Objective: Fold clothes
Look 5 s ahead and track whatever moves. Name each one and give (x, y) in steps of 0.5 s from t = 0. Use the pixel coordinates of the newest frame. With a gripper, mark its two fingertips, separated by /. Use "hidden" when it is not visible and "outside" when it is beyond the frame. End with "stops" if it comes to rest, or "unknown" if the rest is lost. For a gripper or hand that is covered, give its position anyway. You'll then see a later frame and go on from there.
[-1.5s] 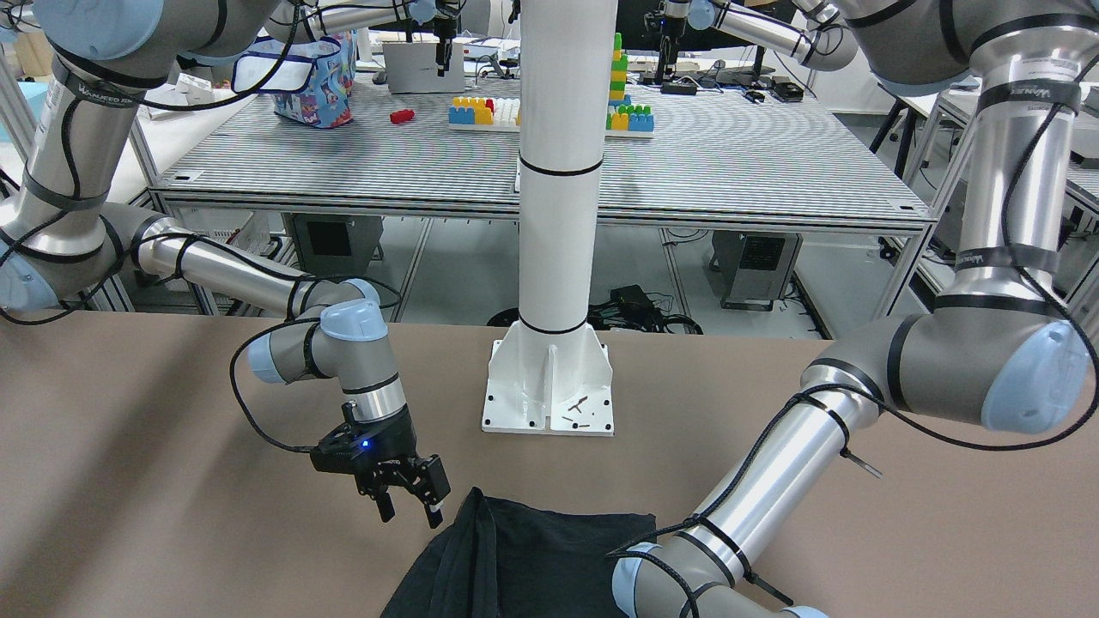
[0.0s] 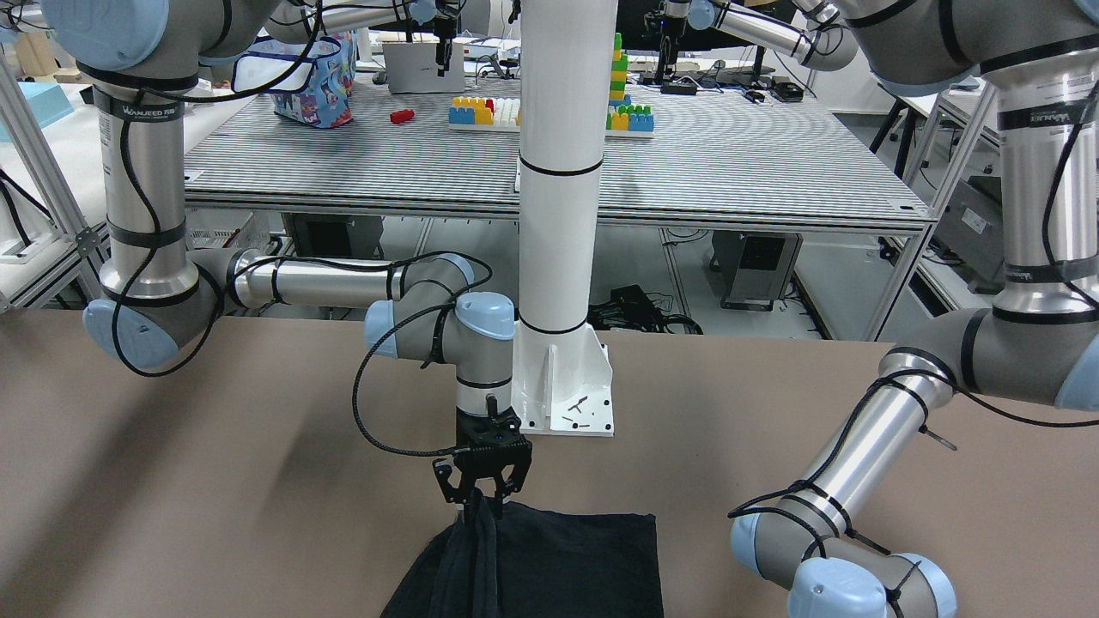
black garment: (539, 567) (539, 567) (538, 566) (531, 564) (524, 562) (518, 561) (512, 559) (507, 558) (497, 557) (486, 557) (475, 556)
left gripper: (465, 506)/(500, 505) (472, 517)/(504, 515) (476, 526)/(506, 523) (461, 515)/(483, 513) (446, 505)/(460, 504) (434, 510)/(444, 510) (426, 530)/(436, 530) (418, 550)/(429, 550) outside outside outside

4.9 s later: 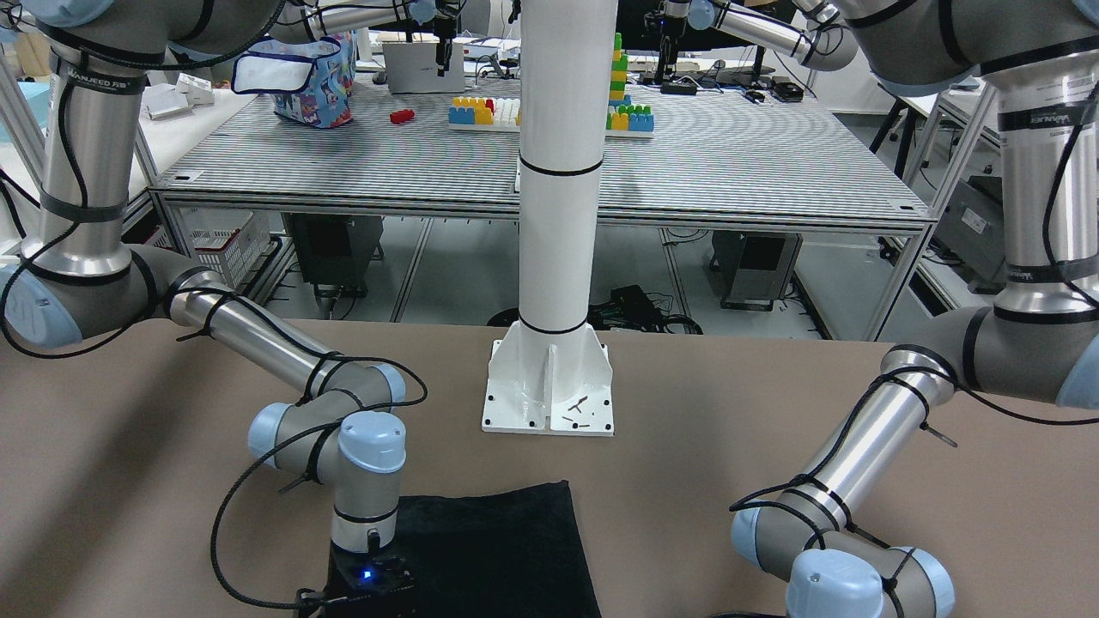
black garment: (477, 556) (469, 556) (460, 556) stops
left gripper: outside outside outside outside outside outside outside (324, 596)/(375, 597) (336, 545)/(377, 551) (340, 531)/(375, 537) (342, 534)/(372, 537)

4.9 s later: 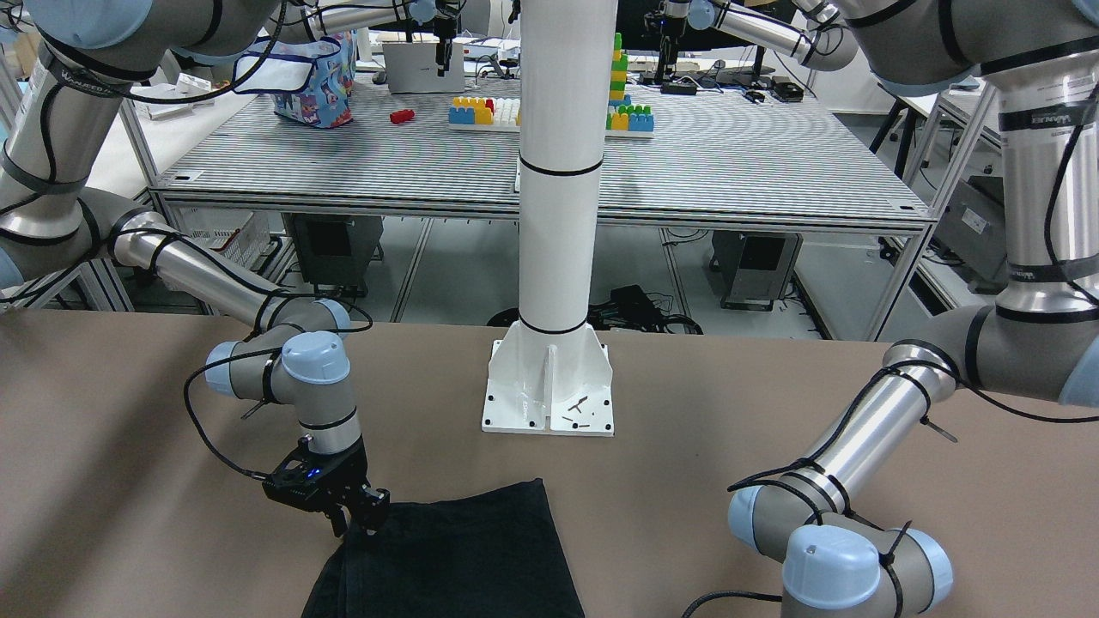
black garment: (452, 556) (452, 556) (452, 556) (454, 556) (471, 554) (480, 551) stops
left gripper: (340, 534)/(373, 537) (346, 533)/(370, 535) (352, 533)/(368, 534) (362, 528)/(370, 528) (390, 504)/(399, 504) (406, 487)/(414, 487) (406, 480)/(415, 479) stops

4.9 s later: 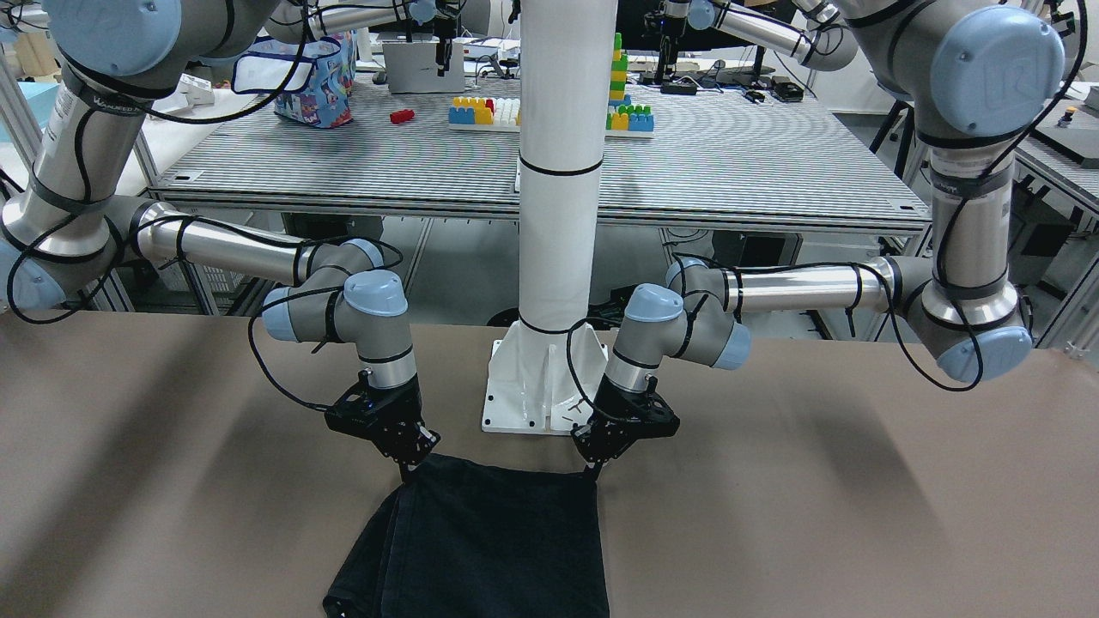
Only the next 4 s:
black garment: (483, 544) (479, 547) (471, 568) (460, 603) hidden hidden hidden hidden hidden
left gripper: (407, 472)/(416, 470) (390, 490)/(399, 488) (370, 542)/(381, 539) (352, 615)/(368, 611) outside outside outside outside outside
right gripper: (589, 472)/(596, 472) (599, 490)/(607, 490) (606, 501)/(615, 501) outside outside outside outside outside outside

